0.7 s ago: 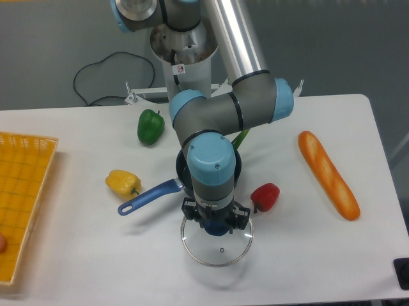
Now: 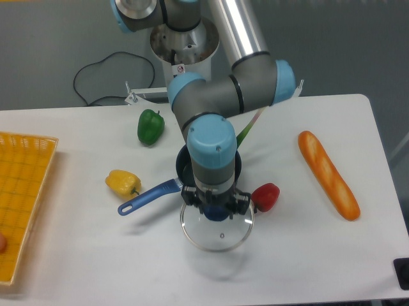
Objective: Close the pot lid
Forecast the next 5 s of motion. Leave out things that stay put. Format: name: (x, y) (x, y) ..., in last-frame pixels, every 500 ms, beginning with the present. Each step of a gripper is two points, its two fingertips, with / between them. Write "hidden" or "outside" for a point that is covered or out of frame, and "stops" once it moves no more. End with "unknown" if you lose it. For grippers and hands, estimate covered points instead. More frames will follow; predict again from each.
glass lid with blue knob: (217, 222) (217, 187) (217, 157) (215, 155) (212, 154) (211, 157) (211, 160) (212, 161) stops
green onion: (243, 135) (243, 135) (243, 135) (243, 135) (243, 135) (243, 135) (245, 136) (246, 136) (247, 138) stops
gripper: (229, 217)/(207, 214) (230, 183)/(209, 180) (225, 154)/(205, 151) (221, 151)/(202, 147) (220, 154)/(201, 150) (219, 159)/(201, 155) (219, 161)/(201, 157) (221, 162)/(199, 157) (224, 162)/(201, 156) (225, 162)/(201, 156) (228, 162)/(199, 155)

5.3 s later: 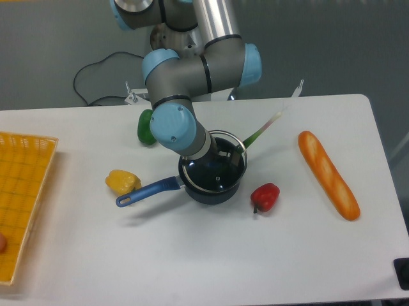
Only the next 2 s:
gripper: (229, 162)/(199, 155) (231, 160)/(198, 154) (243, 153)/(208, 149) (289, 142)/(250, 137) (337, 133)/(299, 122)

